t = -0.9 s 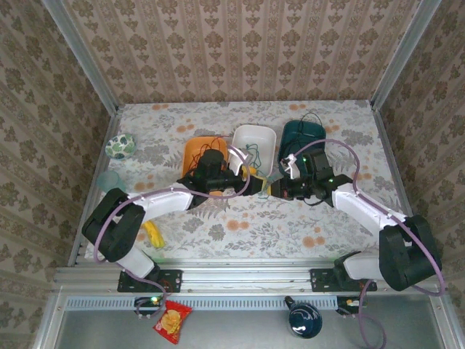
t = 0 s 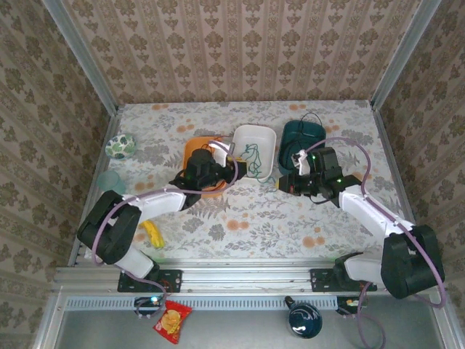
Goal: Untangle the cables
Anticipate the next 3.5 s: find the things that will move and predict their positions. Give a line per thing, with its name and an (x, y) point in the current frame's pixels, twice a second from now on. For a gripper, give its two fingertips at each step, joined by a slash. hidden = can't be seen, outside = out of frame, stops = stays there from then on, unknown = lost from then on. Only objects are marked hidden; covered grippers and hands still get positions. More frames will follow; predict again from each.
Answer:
robot's left gripper: (241, 160)/(247, 162) (199, 152)/(219, 152) (151, 169)/(179, 162) (112, 192)/(137, 181) (130, 173)/(155, 170) (132, 167)/(158, 165) stops
robot's right gripper: (276, 185)/(276, 185) (271, 157)/(271, 157) (274, 148)/(286, 152) (316, 167)/(343, 172) (318, 159)/(343, 162) (312, 159)/(337, 160) stops

